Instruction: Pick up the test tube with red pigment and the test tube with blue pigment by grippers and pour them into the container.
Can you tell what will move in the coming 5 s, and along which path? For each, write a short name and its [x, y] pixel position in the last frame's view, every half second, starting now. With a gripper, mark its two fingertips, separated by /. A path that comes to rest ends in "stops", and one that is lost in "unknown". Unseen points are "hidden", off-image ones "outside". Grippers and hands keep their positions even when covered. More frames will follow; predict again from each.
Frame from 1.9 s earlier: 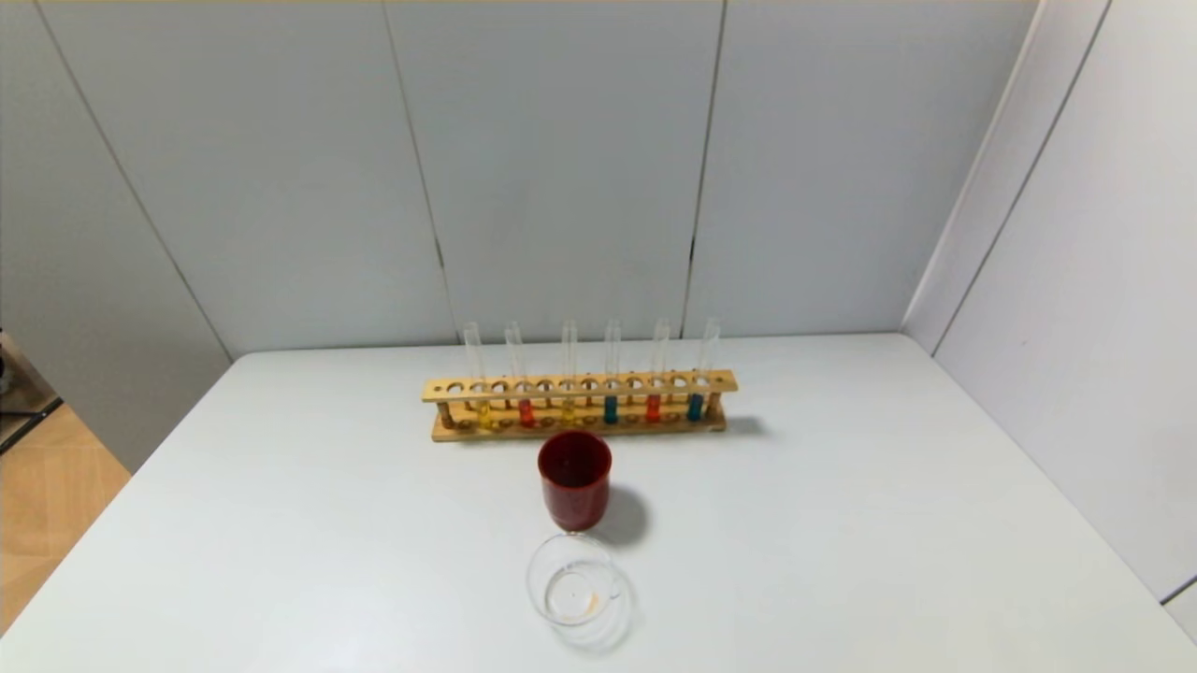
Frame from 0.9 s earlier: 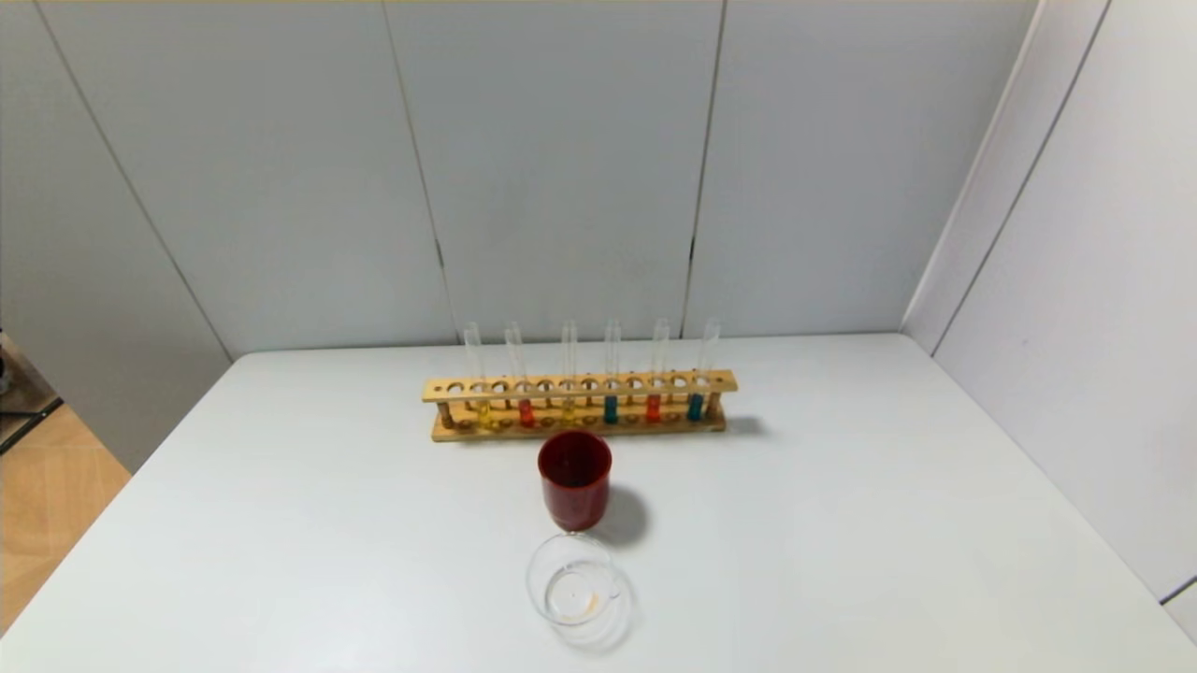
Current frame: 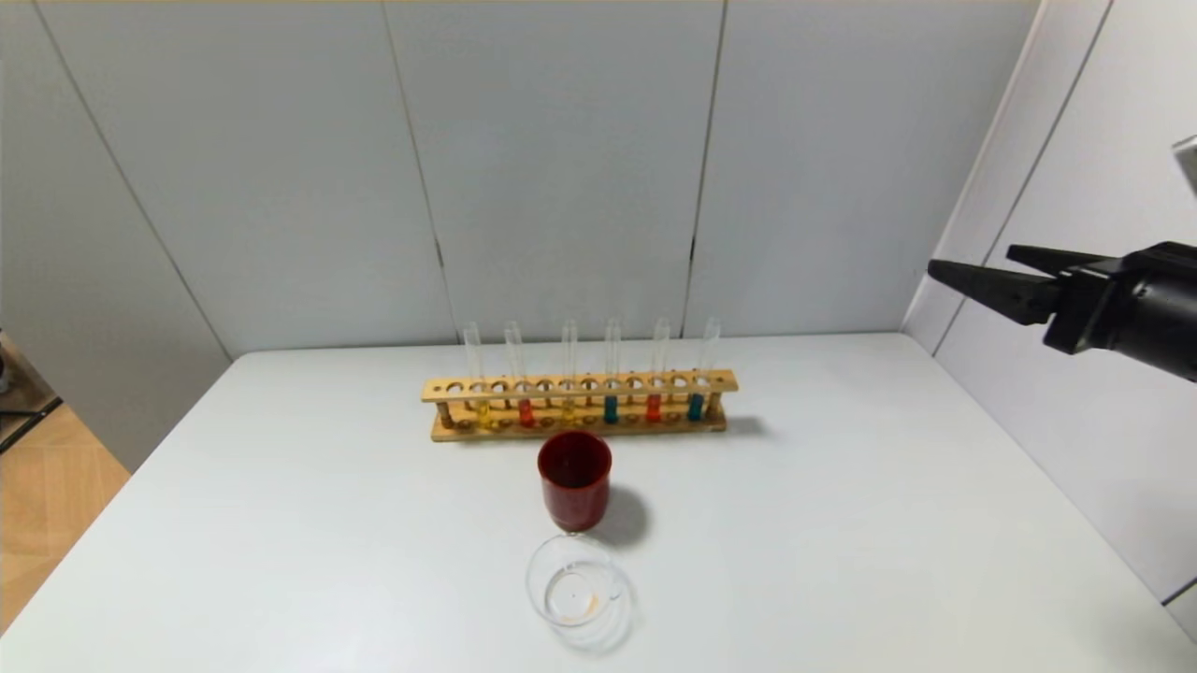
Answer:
test tube with blue pigment: [703, 370] [703, 370] [703, 370] [703, 370] [703, 370] [703, 370] [703, 370] [703, 370] [712, 341] [735, 269] [783, 191]
robot's right gripper: [938, 254]/[1014, 246] [816, 303]/[864, 283] [753, 360]/[795, 327] [708, 368]/[747, 330] [681, 363]/[720, 326] [679, 359]/[718, 324] [680, 352]/[712, 323] [680, 342]/[687, 336] [681, 338]/[689, 331] [700, 252]/[709, 246] [762, 130]/[773, 125]

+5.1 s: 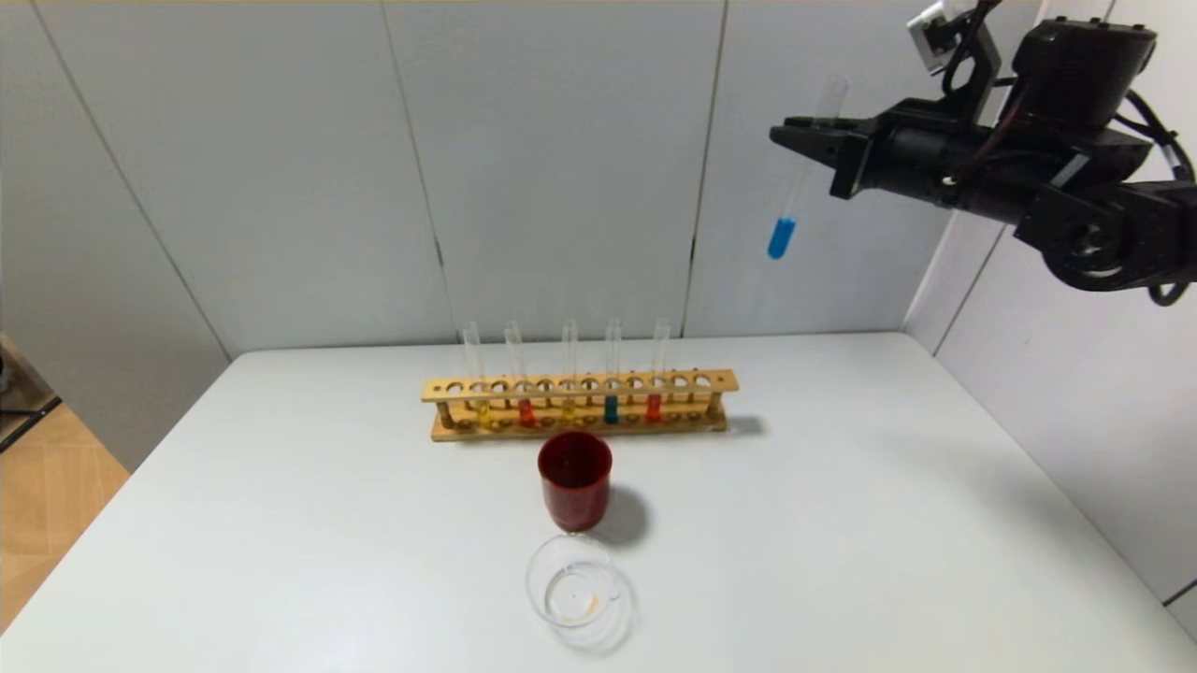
test tube with blue pigment: [806, 168] [870, 278] [855, 430] [792, 493] [728, 491] [690, 493] [670, 498] [654, 502] stops
robot's right gripper: [784, 121]/[795, 117] [841, 232]/[852, 226] [799, 396]/[807, 378] [736, 478]/[741, 456] [658, 474]/[663, 454] [642, 487]/[645, 467] [621, 505]/[623, 485] [607, 524]/[608, 504] [614, 521]/[612, 501] [600, 529]/[598, 510] [594, 521]/[592, 501]

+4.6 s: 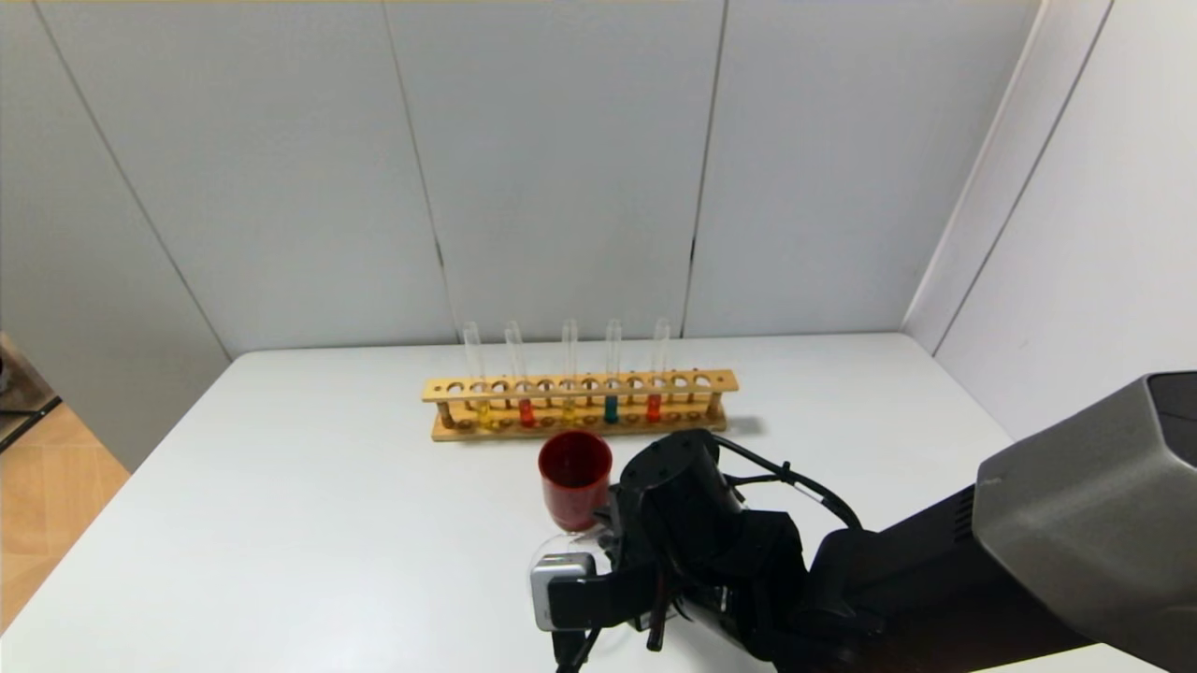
test tube with blue pigment: [647, 503] [647, 497] [647, 491] [647, 488] [645, 494] [644, 495] [645, 493] [644, 485] [644, 481] stops
robot's right gripper: [600, 530]/[597, 510] [592, 514]/[590, 494] [605, 506]/[601, 488] [607, 498]/[602, 481] [611, 507]/[604, 490] [610, 507]/[603, 491] [615, 509]/[607, 493] [610, 501]/[601, 486] stops

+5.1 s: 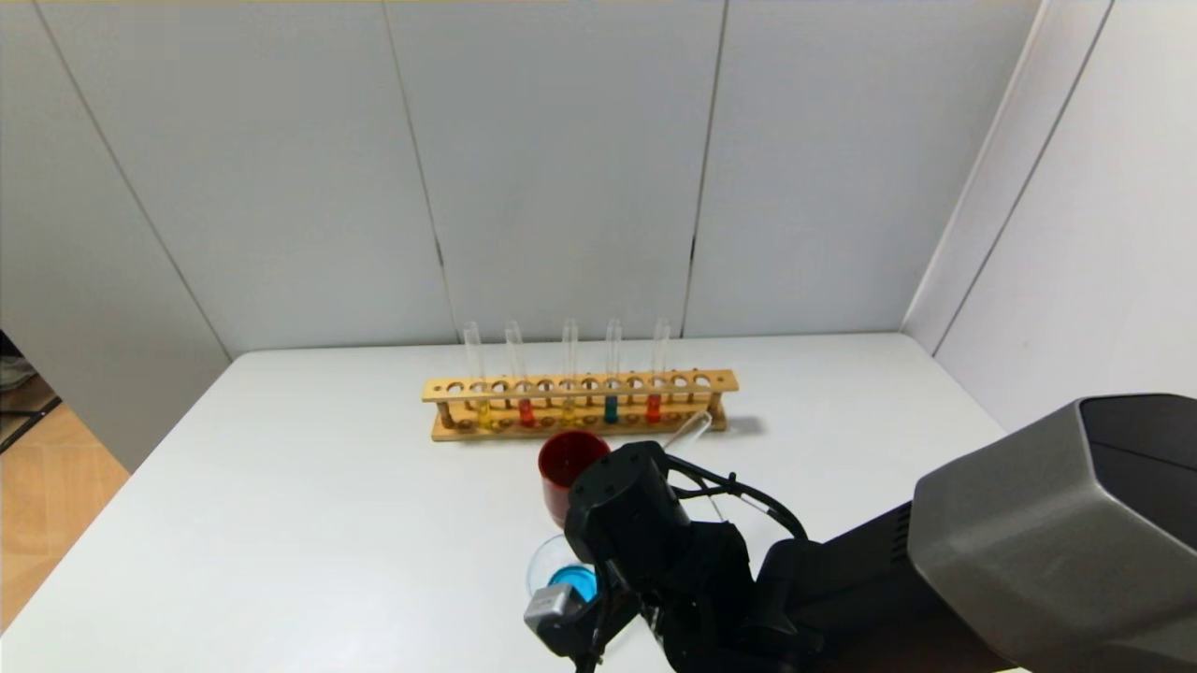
test tube with blue pigment: [645, 475] [642, 471] [628, 472] [598, 482] hidden hidden hidden hidden hidden hidden hidden
robot's right gripper: [610, 498]/[600, 484] [608, 494]/[597, 481] [592, 485]/[583, 470] [538, 486]/[541, 467] [543, 371]/[560, 357] [546, 355]/[564, 345] [526, 373]/[543, 363] [533, 377]/[549, 368] [534, 394]/[549, 385] [533, 407]/[547, 398] [524, 403]/[552, 384]

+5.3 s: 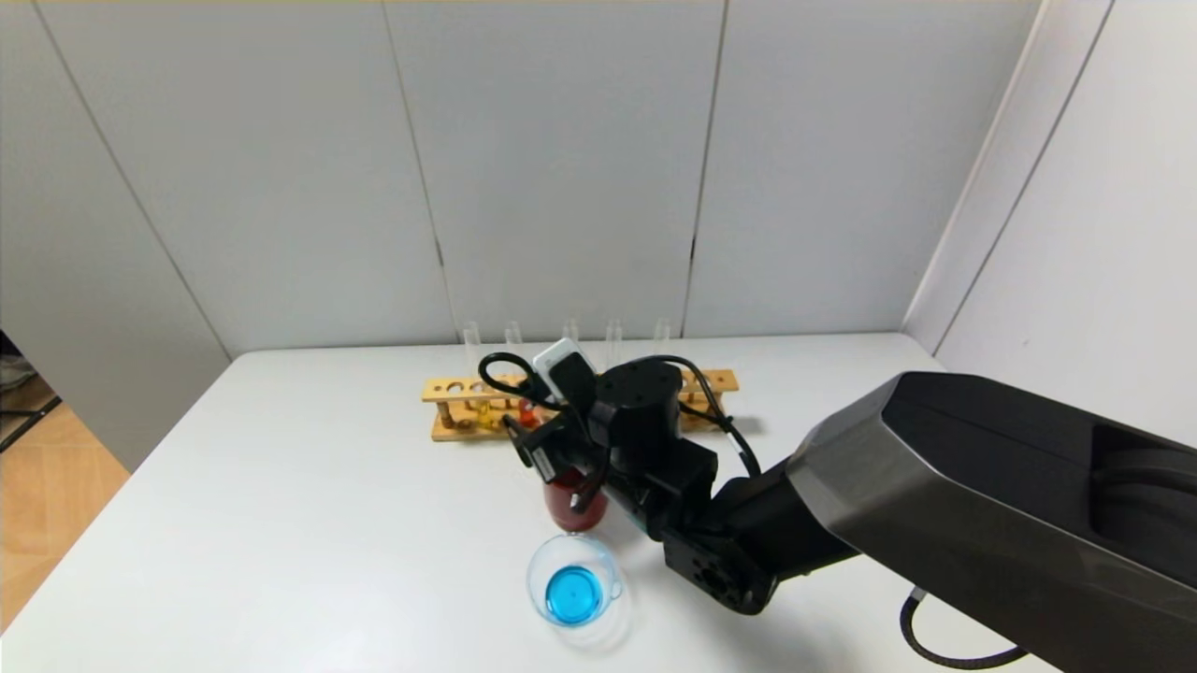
robot's right gripper: [506, 410]/[569, 370] [510, 328]/[595, 286] [639, 304]/[732, 278] [718, 378]/[815, 357] [693, 389]/[784, 368] [657, 392]/[736, 368] [646, 348]/[719, 329] [636, 347]/[706, 329] [635, 356]/[703, 338] [636, 351]/[690, 336] [650, 346]/[661, 343]

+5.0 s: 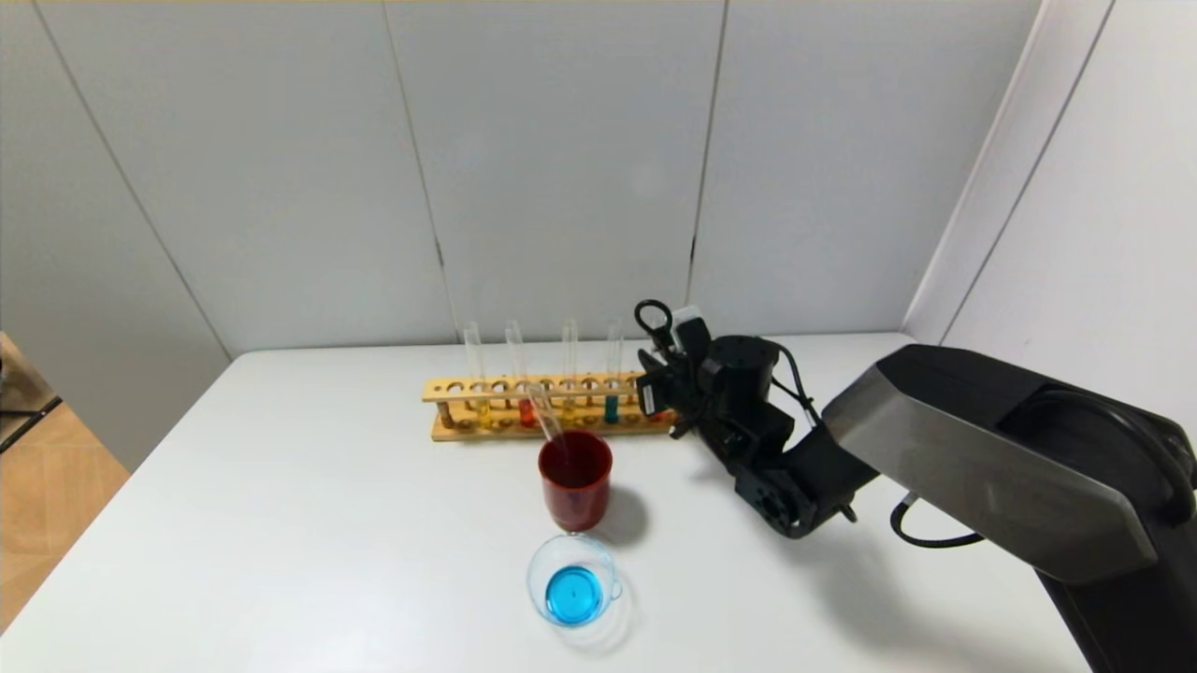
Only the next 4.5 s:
test tube with red pigment: [658, 370] [664, 341] [689, 254] [742, 218] [794, 327] [772, 424] [750, 509] [721, 515] [692, 520] [677, 523]
robot's right gripper: [650, 346]/[661, 343] [656, 322]/[668, 319] [676, 218]/[690, 216] [725, 170]/[742, 166] [782, 302]/[799, 293] [752, 419]/[767, 405] [698, 500]/[709, 484] [676, 541]/[682, 523] [659, 530]/[662, 513] [634, 508]/[635, 492]

